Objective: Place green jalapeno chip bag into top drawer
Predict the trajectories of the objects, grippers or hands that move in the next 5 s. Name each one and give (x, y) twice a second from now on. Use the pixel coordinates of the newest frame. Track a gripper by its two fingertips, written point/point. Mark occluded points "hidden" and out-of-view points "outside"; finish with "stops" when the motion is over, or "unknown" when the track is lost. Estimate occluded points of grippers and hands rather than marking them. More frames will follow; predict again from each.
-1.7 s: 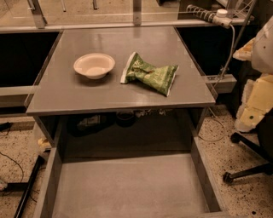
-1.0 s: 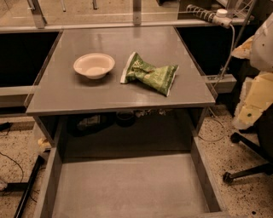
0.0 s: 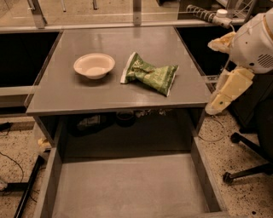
robot gripper with yellow fingers: (211, 110)/(209, 45) (204, 109)/(204, 45) (193, 104)/(194, 45) (181, 98)/(184, 45) (172, 95)/(177, 46) (164, 93)/(171, 49) (158, 93)/(168, 54) (157, 90)/(163, 61) (156, 87)/(160, 67) (157, 86)/(160, 69) (157, 84)/(160, 70)

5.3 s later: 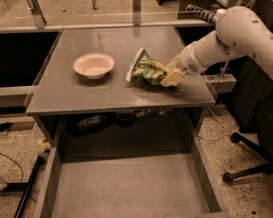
green jalapeno chip bag: (151, 70) (156, 66) (161, 67) (171, 91) (175, 119) (174, 143) (165, 154) (159, 154) (152, 154) (149, 153) (150, 152)
robot gripper with yellow fingers: (162, 83)/(165, 69) (168, 80)/(171, 66) (175, 83)/(177, 67) (186, 110)/(189, 90) (192, 141)/(193, 118) (190, 164)/(191, 141) (179, 172)/(180, 152) (172, 171)/(174, 152) (164, 170)/(167, 152) (161, 168)/(164, 151) (161, 167)/(164, 151)

